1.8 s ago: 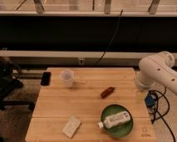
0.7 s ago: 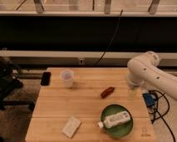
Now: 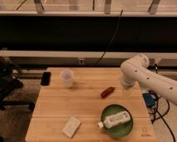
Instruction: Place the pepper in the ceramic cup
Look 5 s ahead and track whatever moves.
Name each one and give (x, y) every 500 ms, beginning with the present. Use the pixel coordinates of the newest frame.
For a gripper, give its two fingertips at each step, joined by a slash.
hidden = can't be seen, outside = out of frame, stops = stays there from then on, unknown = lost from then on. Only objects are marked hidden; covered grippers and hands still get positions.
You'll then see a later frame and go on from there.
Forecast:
robot's right gripper: (125, 99)/(119, 81) (121, 99)/(115, 82) (118, 99)/(111, 83) (115, 100)/(107, 84) (114, 101)/(105, 86) (114, 102)/(104, 87) (113, 102)/(103, 88) (113, 102)/(103, 89) stops

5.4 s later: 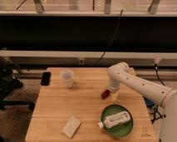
dark red pepper: (108, 93) (110, 95) (110, 94) (106, 90) (101, 86) (94, 82) (88, 79) (82, 76) (80, 75) (78, 74) (74, 71)
robot's right gripper: (112, 101)/(105, 92) (110, 99)/(106, 94) (108, 95)/(108, 94) (103, 91)/(102, 90) (99, 87)/(98, 86) (93, 83)/(93, 83) (86, 80)/(86, 80) (81, 78)/(80, 77) (79, 78)/(78, 77) (77, 75)/(76, 75) (73, 73)/(72, 72)

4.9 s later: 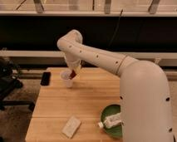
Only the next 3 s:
dark red pepper: (75, 72) (70, 70) (67, 70) (67, 71) (67, 73) (67, 75) (68, 77)
robot's right gripper: (74, 73)/(73, 72) (70, 71)/(69, 71) (67, 72)/(66, 71) (69, 74)/(64, 71) (74, 76)/(60, 69) (75, 76)/(59, 69) (74, 75)/(63, 69)

